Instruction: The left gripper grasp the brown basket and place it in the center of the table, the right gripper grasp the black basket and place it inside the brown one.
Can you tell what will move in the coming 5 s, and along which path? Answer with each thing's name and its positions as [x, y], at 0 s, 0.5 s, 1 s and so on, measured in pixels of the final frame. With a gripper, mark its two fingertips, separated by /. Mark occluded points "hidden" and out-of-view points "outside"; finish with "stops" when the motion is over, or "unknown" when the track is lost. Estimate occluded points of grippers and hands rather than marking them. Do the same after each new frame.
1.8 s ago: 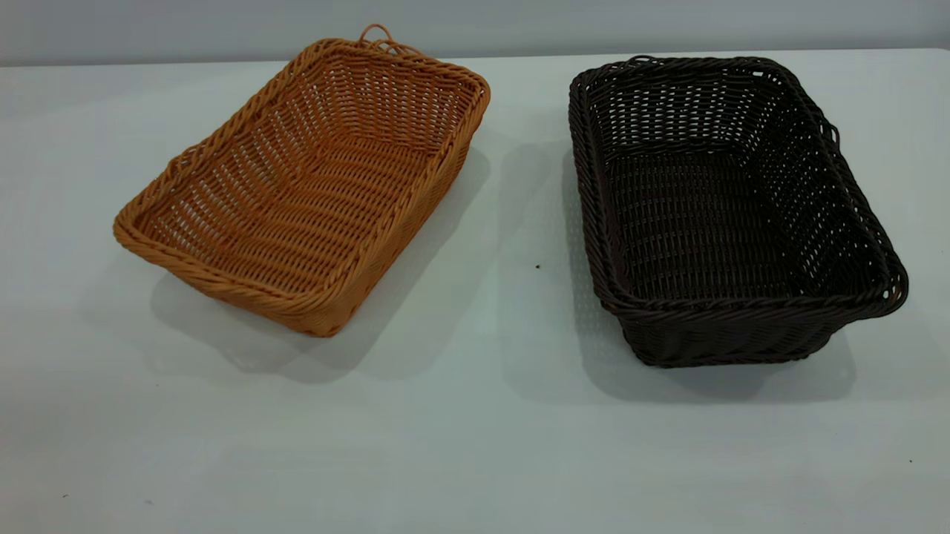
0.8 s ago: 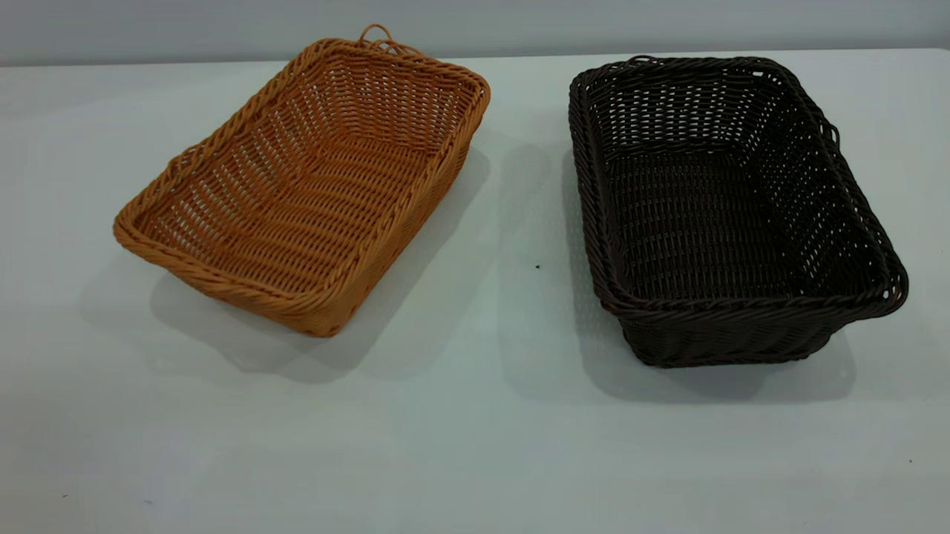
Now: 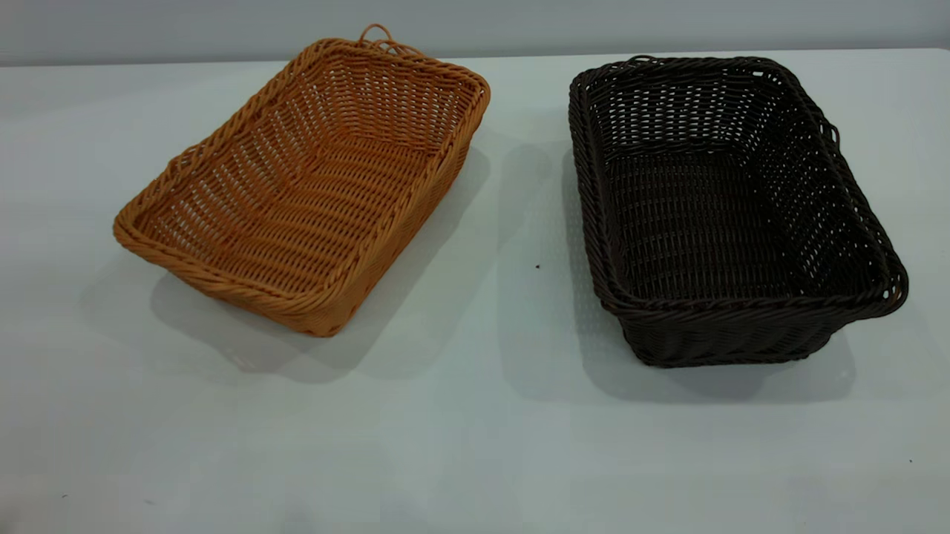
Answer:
brown wicker basket: [309, 190] [309, 190] [309, 190] [309, 190] [309, 190] [309, 190] [309, 190] [313, 189] [318, 188] [338, 191] [385, 205]
black wicker basket: [724, 209] [724, 209] [724, 209] [724, 209] [724, 209] [724, 209] [724, 209] [711, 205] [698, 201] [714, 132] [760, 5]
robot's left gripper: outside outside outside outside outside [88, 63]/[144, 66] [211, 146]/[258, 154] [241, 199]/[268, 204] [250, 201]/[263, 203] [251, 200]/[259, 202] [348, 176]/[352, 183]
robot's right gripper: outside [945, 147]/outside [665, 321]/[750, 376] [620, 273]/[664, 346] [696, 312]/[726, 378] [701, 312]/[731, 377] [700, 312]/[731, 376] [717, 329]/[738, 370] [746, 341]/[751, 351] [798, 230]/[803, 240] [857, 17]/[862, 27]

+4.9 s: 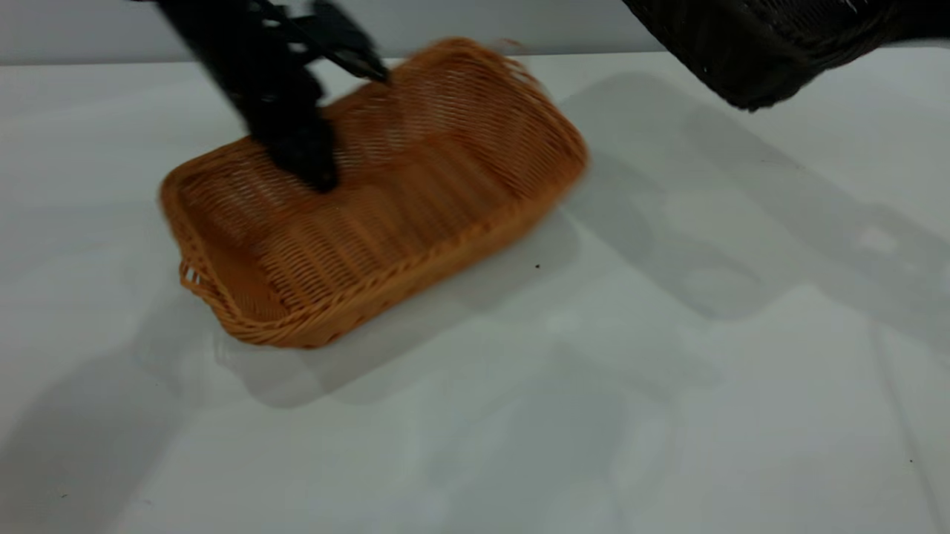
brown wicker basket: [371, 199] [453, 237] [465, 234] [496, 230] stops
black wicker basket: [760, 6] [757, 0] [760, 0] hidden [865, 0] [603, 49] [518, 150] [512, 187] [504, 193] stops
robot's left gripper: [317, 180]/[321, 187] [459, 176]/[458, 186] [457, 170]/[457, 185] [462, 133]/[466, 175] outside outside stops
robot's right gripper: [853, 36]/[858, 46] outside outside outside outside [768, 33]/[776, 40] [673, 112]/[681, 112] [671, 181]/[680, 182] [658, 182]/[688, 187] [683, 121]/[750, 125] outside

